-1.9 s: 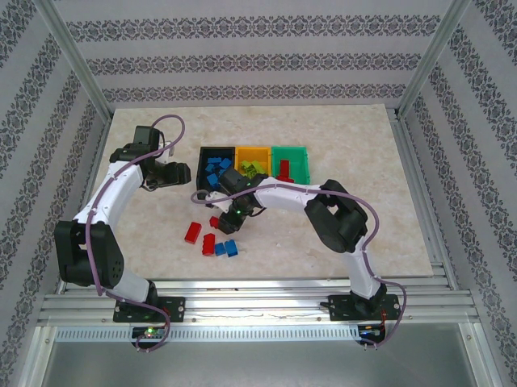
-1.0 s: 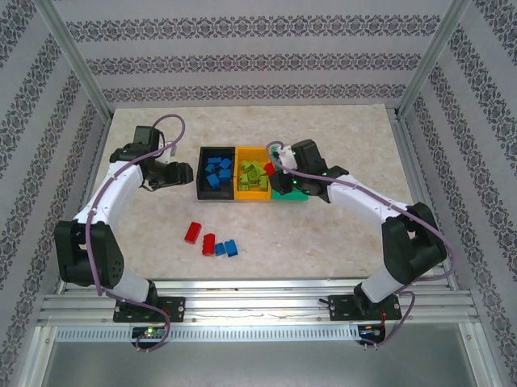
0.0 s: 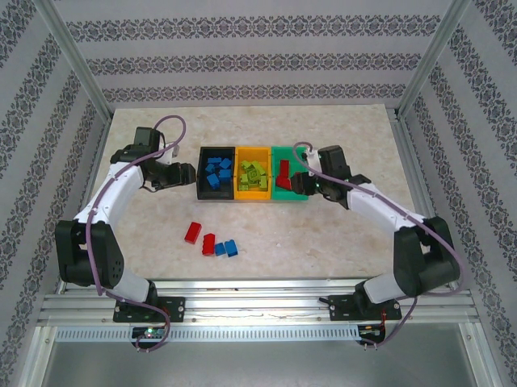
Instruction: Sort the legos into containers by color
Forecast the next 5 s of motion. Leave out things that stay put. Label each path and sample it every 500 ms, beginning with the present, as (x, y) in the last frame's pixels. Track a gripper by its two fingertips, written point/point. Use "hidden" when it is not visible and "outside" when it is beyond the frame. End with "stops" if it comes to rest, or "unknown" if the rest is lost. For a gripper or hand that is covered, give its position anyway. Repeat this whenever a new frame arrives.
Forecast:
long red lego brick: (208, 244) (208, 244) (208, 244) (208, 244) (208, 244) (208, 244) (199, 244) (189, 244) stops
small blue lego brick: (220, 249) (220, 249) (220, 249) (220, 249) (220, 249) (220, 249) (214, 251) (208, 253) stops
larger blue lego brick: (231, 248) (231, 248) (231, 248) (231, 248) (231, 248) (231, 248) hidden hidden (103, 284) stops
robot's left gripper: (175, 182)/(193, 179) (199, 186)/(216, 185) (218, 220)/(236, 223) (228, 239)/(245, 247) (228, 235)/(244, 245) (226, 241)/(240, 250) (226, 242)/(235, 248) (213, 229)/(227, 236) (171, 236)/(190, 233) (140, 244)/(161, 228) (128, 215)/(151, 199)
robot's right gripper: (293, 182)/(303, 180) (298, 195)/(308, 192) (297, 192)/(307, 190) (297, 192)/(307, 190) (297, 193)/(307, 191) (297, 193)/(307, 191) (297, 193)/(307, 191) (297, 193)/(307, 191) (295, 195)/(306, 193) (290, 195)/(300, 193) (209, 232)/(215, 225)

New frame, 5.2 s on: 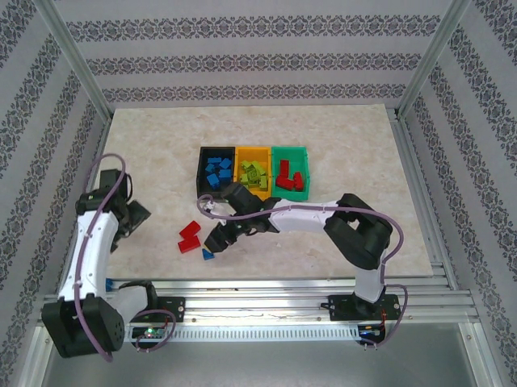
robot's left gripper: (116, 241)/(139, 219) (109, 289)/(118, 262) (100, 304)/(103, 276) (104, 288)/(118, 269) (102, 281)/(121, 260) (107, 239)/(126, 218) (86, 241)/(115, 230) (84, 259)/(112, 251) (82, 255)/(107, 253) (90, 265)/(116, 259) (86, 262)/(107, 256)
robot's right gripper: (205, 246)/(211, 239) (213, 242)/(220, 235) (221, 236)/(227, 230) (222, 233)/(228, 227) (223, 229)/(230, 224) (230, 231)/(237, 226) (233, 227)/(240, 222) (233, 227)/(240, 222) (235, 226)/(242, 221) (239, 222)/(247, 217) (240, 220)/(248, 216)

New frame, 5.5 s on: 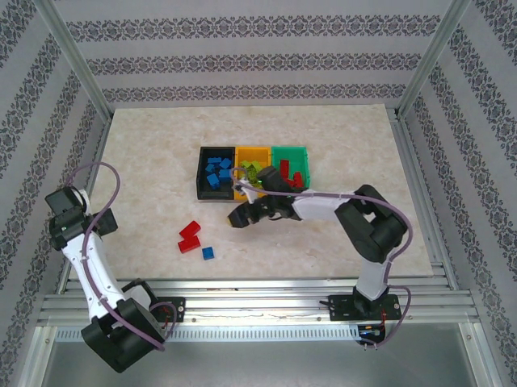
robot's left gripper: (74, 231)/(105, 221) (80, 220)/(105, 202) (109, 215)/(129, 199) (149, 214)/(170, 201) (117, 196)/(139, 176) (118, 202)/(135, 179) (119, 200)/(136, 176) (123, 207)/(138, 185) (145, 218)/(160, 199) (164, 226)/(182, 210) (171, 231)/(189, 216)
robot's right gripper: (227, 222)/(234, 217) (151, 266)/(157, 259) (187, 227)/(199, 217) (192, 242)/(204, 230) (146, 273)/(154, 259) (123, 294)/(128, 278) (117, 297)/(121, 282) (131, 285)/(137, 271) (188, 244)/(200, 231) (196, 264)/(207, 250) (208, 253)/(212, 247)

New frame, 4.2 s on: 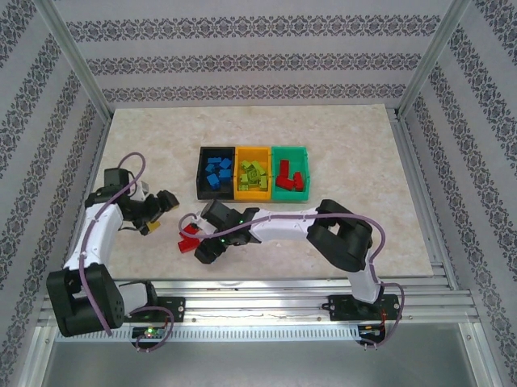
long red lego brick: (190, 230) (190, 230) (190, 230) (190, 230) (190, 230) (190, 230) (190, 227) (191, 224) (192, 220) (207, 200) (254, 174)
long red lego brick: (189, 244) (189, 244) (189, 244) (189, 244) (189, 244) (189, 244) (191, 246) (194, 249) (197, 251) stops
robot's left gripper: (159, 222)/(176, 206) (165, 227)/(182, 211) (174, 232)/(192, 218) (174, 232)/(191, 217) (174, 233)/(192, 218) (183, 220)/(205, 215) (182, 229)/(200, 229) (186, 232)/(197, 232) (189, 217)/(197, 216) (201, 189)/(209, 188) (259, 161)/(266, 161)
robot's right gripper: (200, 255)/(212, 241) (200, 261)/(208, 250) (212, 234)/(217, 228) (208, 168)/(222, 159) (224, 202)/(238, 192) (240, 220)/(254, 211) (242, 218)/(256, 209) (244, 216)/(259, 207) (252, 218)/(267, 209) (272, 209)/(289, 203) (302, 197)/(319, 197)

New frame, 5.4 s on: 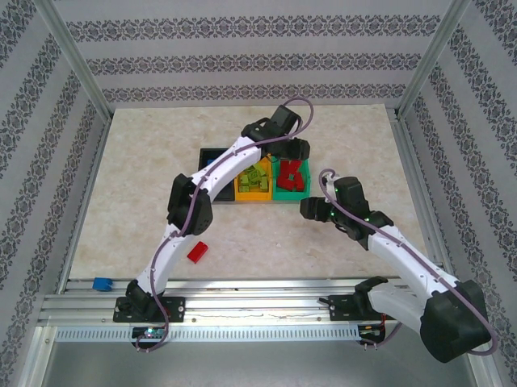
long red lego brick: (197, 252) hidden hidden hidden hidden hidden hidden (288, 181) hidden hidden (288, 181)
robot's left gripper: (291, 152)/(303, 153) (245, 166)/(265, 166) (166, 191)/(185, 181) (139, 218)/(157, 202) (143, 222)/(161, 205) (139, 222)/(157, 205) (133, 221)/(154, 204) (129, 210)/(151, 195) (127, 205)/(151, 194) (140, 195)/(164, 188) (151, 187)/(176, 186)
robot's right gripper: (303, 204)/(319, 204) (268, 229)/(283, 223) (204, 260)/(222, 240) (192, 262)/(209, 242) (196, 255)/(208, 241) (244, 193)/(259, 185) (279, 177)/(297, 173) (279, 172)/(301, 169) (303, 171)/(331, 166) (337, 178)/(367, 180) (349, 185)/(378, 189)

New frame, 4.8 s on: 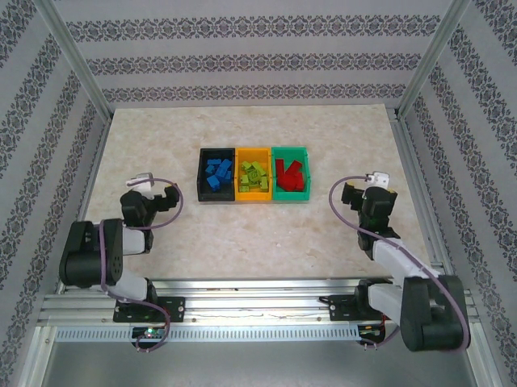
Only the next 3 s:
robot's right gripper: (352, 184)/(382, 189) (337, 181)/(364, 182) (334, 175)/(361, 176) stops

